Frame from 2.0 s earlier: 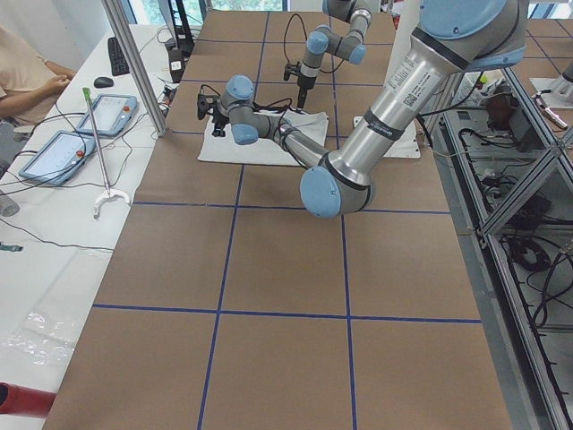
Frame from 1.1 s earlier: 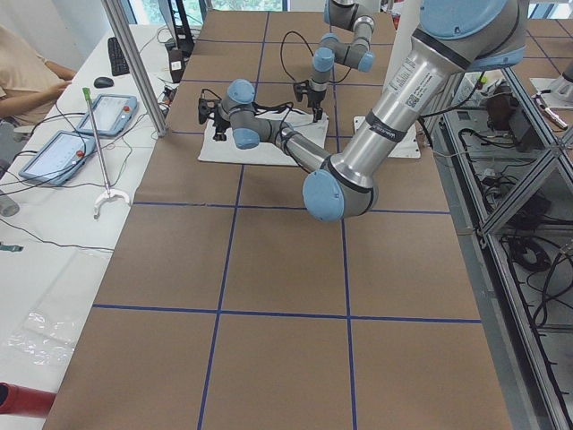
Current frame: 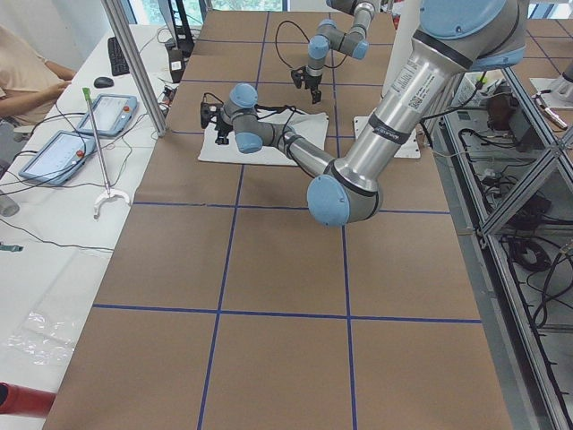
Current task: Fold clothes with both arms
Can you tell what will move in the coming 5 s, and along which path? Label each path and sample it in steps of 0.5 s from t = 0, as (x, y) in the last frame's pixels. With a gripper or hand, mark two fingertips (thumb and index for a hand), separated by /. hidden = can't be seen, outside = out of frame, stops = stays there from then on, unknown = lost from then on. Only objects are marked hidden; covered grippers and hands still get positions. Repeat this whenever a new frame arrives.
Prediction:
robot's right gripper: (314, 105)/(308, 91) (305, 109)/(299, 95) (297, 124)/(291, 110) (293, 123)/(288, 108) (292, 106)/(287, 93) (287, 109)/(282, 95) (279, 119)/(276, 104) (277, 122)/(274, 107) (280, 107)/(277, 93) (282, 107)/(280, 94) (288, 114)/(294, 103)

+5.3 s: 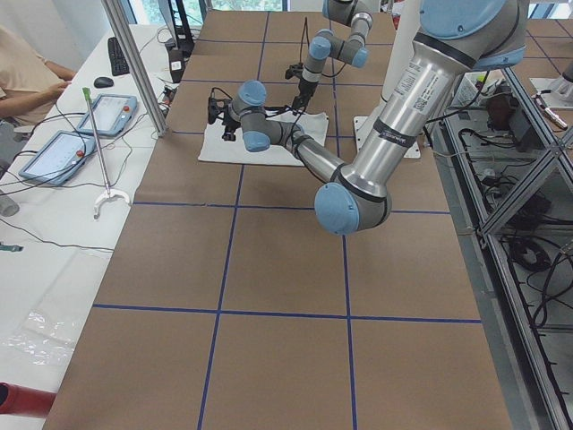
hand on the left: (66, 82)/(72, 83) (66, 82)/(72, 83) (66, 82)/(72, 83) (66, 82)/(72, 83) (66, 82)/(72, 83) (66, 82)/(72, 83) (66, 82)/(72, 83) (66, 82)/(72, 83) (73, 81)/(80, 81) (94, 78)/(103, 74) (94, 79)/(102, 79)
robot's left gripper: (224, 138)/(224, 126) (224, 138)/(224, 126) (224, 135)/(224, 123) (224, 133)/(224, 121) (225, 131)/(225, 119) (225, 130)/(225, 118) (226, 131)/(226, 118) (243, 133)/(241, 119) (296, 146)/(291, 133) (323, 157)/(316, 146) (328, 158)/(321, 147)
robot's right gripper: (297, 116)/(306, 108) (309, 120)/(321, 113) (311, 120)/(323, 114) (312, 121)/(323, 114) (312, 125)/(323, 119) (313, 126)/(321, 122) (317, 123)/(318, 122) (319, 115)/(320, 114) stops

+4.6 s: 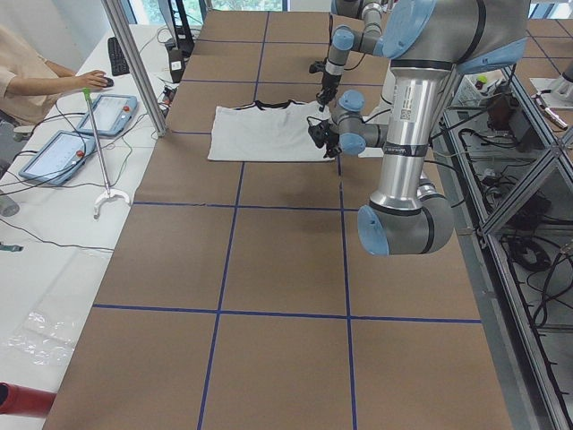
hand on the left: (97, 77)/(106, 73) (94, 79)/(102, 79) (91, 81)/(100, 83) (92, 81)/(100, 84) (92, 81)/(101, 84) (92, 81)/(101, 84) (92, 81)/(101, 84) (92, 81)/(101, 84) (81, 73)/(91, 75) (62, 60)/(73, 60) (43, 47)/(55, 45)
hand on the right: outside outside outside outside (56, 71)/(64, 74) (64, 65)/(73, 68) (75, 58)/(84, 60) (86, 51)/(96, 51) (83, 49)/(91, 48) (70, 52)/(76, 48) (57, 54)/(61, 49)
robot's left gripper: (324, 157)/(317, 146) (328, 158)/(321, 147) (330, 162)/(323, 151) (333, 162)/(327, 152) (333, 157)/(332, 155) (334, 144)/(334, 144) (349, 120)/(349, 119) (333, 108)/(333, 108) (298, 118)/(298, 117) (273, 124)/(273, 123) (262, 134)/(262, 133)
robot's right gripper: (321, 112)/(323, 112) (322, 112)/(323, 112) (322, 112)/(323, 112) (323, 113)/(324, 112) (323, 113)/(324, 112) (323, 110)/(325, 109) (335, 102)/(337, 101) (318, 90)/(320, 90) (285, 92)/(287, 92) (272, 99)/(274, 99) (265, 104)/(267, 104)

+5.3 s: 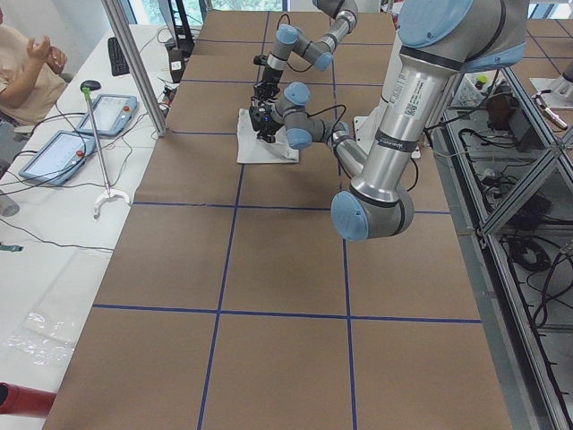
hand on the left: (32, 39)/(46, 37) (25, 39)/(37, 34) (17, 39)/(28, 30) (14, 38)/(25, 30) (18, 36)/(29, 34) (22, 35)/(34, 37) (26, 34)/(37, 38) (30, 34)/(41, 40) (37, 41)/(49, 45) stops
hand on the right: (50, 56)/(53, 49) (44, 49)/(45, 44) (38, 42)/(37, 38) (35, 39)/(33, 35) (35, 39)/(34, 34) (35, 40)/(34, 34) (34, 43)/(32, 38) (35, 46)/(30, 42) (40, 49)/(32, 44) stops
robot's left gripper: (259, 138)/(259, 137) (238, 149)/(237, 143) (219, 156)/(219, 144) (208, 176)/(213, 164) (186, 212)/(196, 200) (172, 233)/(184, 220) (177, 253)/(189, 237) (183, 258)/(195, 239) (193, 268)/(209, 240) (198, 283)/(212, 254) (203, 295)/(219, 267)
robot's right gripper: (260, 107)/(262, 107) (240, 103)/(250, 102) (226, 84)/(237, 80) (235, 55)/(239, 48) (245, 20)/(245, 12) (256, 6)/outside outside (267, 2)/outside (272, 10)/(272, 2) (274, 16)/(273, 9) (273, 17)/(272, 9)

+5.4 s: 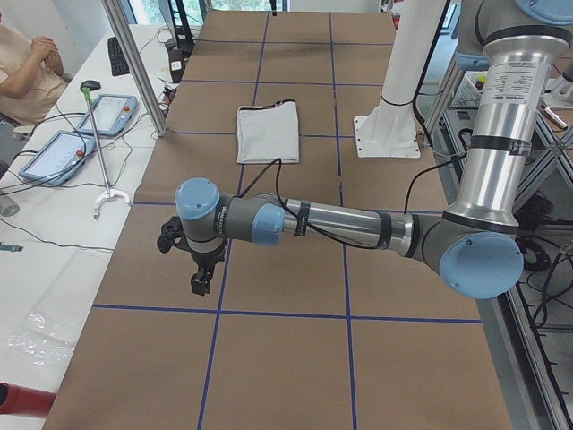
hand on the right: (44, 47)/(36, 41) (46, 48)/(39, 41) (47, 48)/(41, 40) (47, 48)/(40, 40) (47, 47)/(40, 40) (44, 47)/(37, 41) (38, 47)/(33, 45) (33, 47)/(28, 49) (30, 46)/(25, 51) (33, 45)/(27, 46) (39, 46)/(31, 40)
robot's left gripper: (207, 290)/(220, 261) (207, 284)/(220, 255) (203, 274)/(219, 246) (213, 266)/(228, 238) (215, 268)/(230, 240) (216, 271)/(230, 242) (215, 279)/(229, 250) (215, 289)/(228, 260) (215, 292)/(228, 263) (216, 293)/(229, 264) (218, 300)/(230, 270)

